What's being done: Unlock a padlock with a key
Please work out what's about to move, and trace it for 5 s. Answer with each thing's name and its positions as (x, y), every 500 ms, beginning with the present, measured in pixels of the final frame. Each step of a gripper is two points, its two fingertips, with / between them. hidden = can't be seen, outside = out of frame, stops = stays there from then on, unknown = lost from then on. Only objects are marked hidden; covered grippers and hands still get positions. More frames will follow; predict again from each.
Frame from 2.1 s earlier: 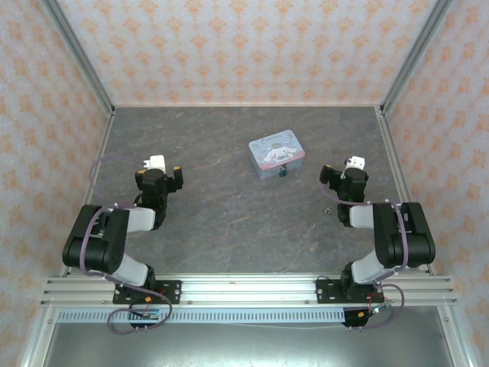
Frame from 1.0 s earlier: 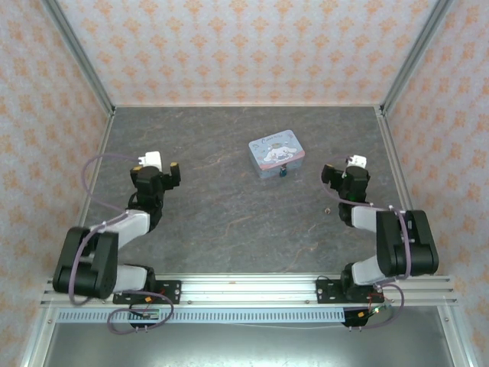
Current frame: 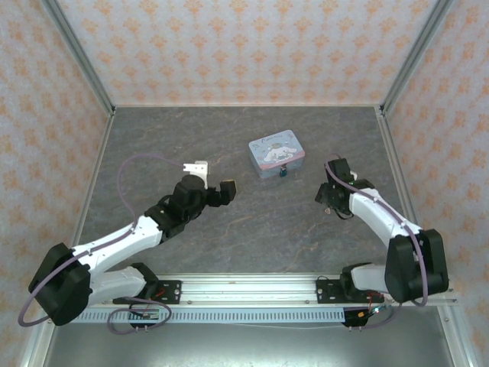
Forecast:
small metal key: (327, 210) (327, 210) (327, 210) hidden hidden hidden (278, 185) (276, 184) hidden hidden hidden
robot's left gripper: (206, 180)/(231, 183) (209, 182)/(234, 184) (212, 183)/(238, 186) (212, 182)/(238, 185) (211, 183)/(236, 183) (233, 175)/(250, 171) (260, 172)/(271, 171) (270, 177)/(279, 176) (277, 179)/(278, 179) (268, 173)/(268, 173) (254, 171)/(254, 171)
robot's right gripper: (322, 197)/(341, 201) (323, 209)/(334, 211) (323, 209)/(329, 210) (325, 208)/(326, 208) (321, 202)/(321, 202) (297, 181)/(297, 181) (277, 188)/(277, 187) (277, 186)/(277, 186) (277, 185)/(277, 185) (273, 197)/(287, 180) (273, 197)/(285, 178)

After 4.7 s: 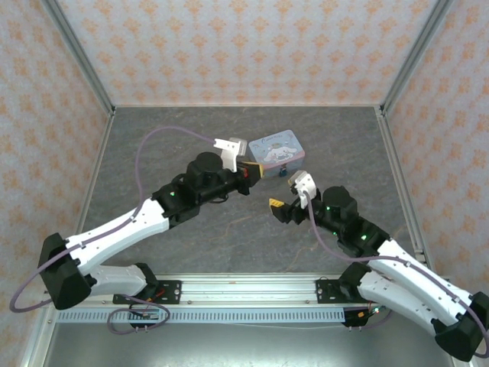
small metal key: hidden hidden (264, 183) hidden hidden hidden (282, 186) (287, 189) (293, 194) (295, 197) (288, 193)
light blue cartoon tin box: (277, 154) (277, 154) (277, 154) (277, 154) (277, 154) (277, 154) (277, 154) (277, 154) (277, 154) (274, 159) (265, 164)
small blue padlock: (283, 171) (283, 171) (283, 171) (283, 171) (283, 171) (283, 171) (283, 171) (283, 171) (283, 171) (276, 177) (264, 183)
robot's left gripper: (261, 168)/(261, 168) (257, 174)/(257, 174) (262, 178)/(262, 178) (264, 178)/(264, 178) (264, 178)/(264, 178) (256, 169)/(265, 177) (228, 163)/(250, 161) (248, 165)/(268, 160) (252, 168)/(268, 163) (239, 173)/(254, 168) (225, 177)/(240, 172)
robot's right gripper: (272, 200)/(287, 180) (269, 197)/(277, 178) (265, 193)/(267, 179) (262, 192)/(263, 184) (262, 187)/(263, 187) (265, 186)/(265, 186) (279, 185)/(279, 185) (286, 195)/(286, 195) (293, 198)/(293, 198) (296, 203)/(297, 203) (295, 203)/(295, 203)

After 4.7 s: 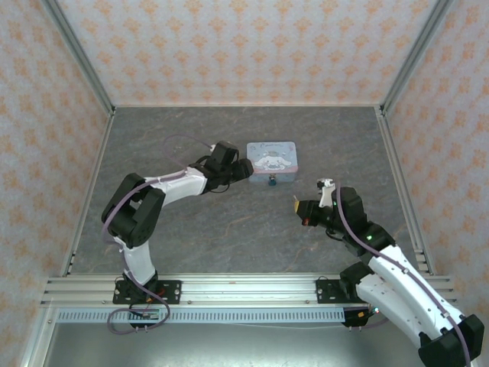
small metal key: (296, 199) (282, 189) (269, 178) (260, 173) (253, 169) (245, 165) (244, 164) (244, 164) (244, 164) (244, 164) (254, 172)
light blue cartoon tin box: (272, 162) (260, 166) (248, 170) (242, 172) stops
small blue padlock: (272, 180) (258, 185) (245, 189) (239, 190) hidden hidden hidden hidden hidden hidden hidden
robot's left gripper: (234, 174)/(249, 169) (216, 179)/(231, 174) (196, 180)/(215, 175) (211, 190)/(227, 189) (227, 196)/(241, 197) (231, 193)/(243, 194) (228, 192)/(240, 193) (231, 193)/(241, 194) (234, 191)/(242, 192) stops
robot's right gripper: (296, 204)/(296, 204) (294, 202)/(294, 202) (277, 191)/(277, 191) (254, 169)/(254, 169) (250, 169)/(250, 169) (245, 172)/(245, 172) (245, 172)/(245, 172) (245, 172)/(245, 172) (245, 171)/(245, 171) (245, 171)/(245, 171) (251, 175)/(252, 174)

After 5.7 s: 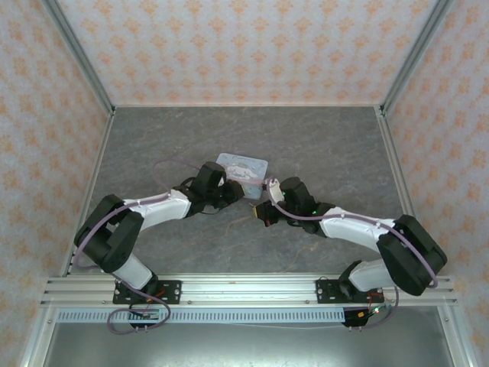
small metal key: (253, 206) (252, 205) (252, 203) (251, 202) (250, 200) stops
robot's right gripper: (254, 209)/(254, 209) (254, 206)/(254, 205) (253, 206)/(253, 205) (252, 204)/(252, 204) (250, 202)/(250, 202) (250, 201)/(250, 201) (248, 199)/(249, 199) (247, 198)/(247, 198) (245, 195)/(245, 195) (247, 194)/(247, 194) (248, 204)/(248, 204)

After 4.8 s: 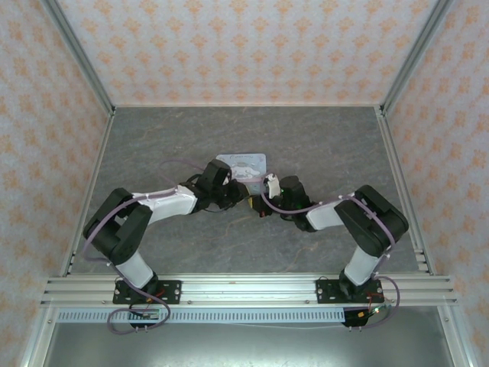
robot's left gripper: (246, 197)/(249, 195) (242, 204)/(251, 199) (224, 202)/(236, 194) (225, 202)/(232, 193) (233, 199)/(238, 193) (237, 199)/(241, 194) stops
robot's right gripper: (249, 200)/(249, 199) (246, 203)/(247, 203) (243, 204)/(244, 204) (242, 204)/(242, 204) (241, 203)/(241, 203) (240, 202)/(240, 202) (240, 200)/(242, 200) (247, 197)/(256, 194) (253, 205)/(261, 194) (251, 213)/(255, 202) (247, 209)/(250, 198)

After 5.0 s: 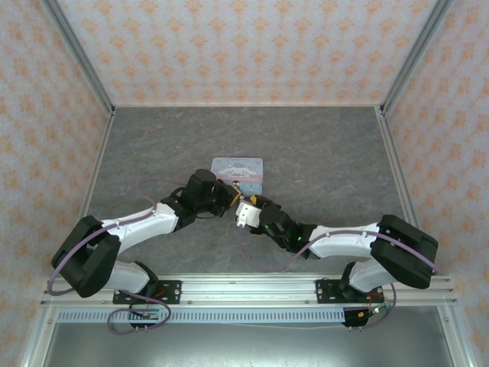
small blue padlock: (237, 190) (237, 189) (237, 189) (237, 188) (236, 190) (237, 194) (239, 195) (239, 198) stops
robot's left gripper: (238, 195)/(239, 195) (239, 195)/(239, 195) (240, 195)/(240, 194) (240, 194)/(240, 194) (238, 194)/(239, 193) (240, 200)/(240, 200) (242, 203)/(245, 200) (233, 204)/(241, 192) (206, 203)/(220, 188) (198, 193)/(215, 178) (205, 183)/(223, 169)
robot's right gripper: (247, 209)/(250, 198) (243, 202)/(245, 195) (243, 198)/(244, 196) (243, 197)/(243, 197) (241, 197)/(241, 197) (242, 204)/(242, 204) (243, 207)/(243, 206) (240, 210)/(241, 210) (242, 211)/(243, 211) (248, 207)/(248, 207) (251, 205)/(260, 205)

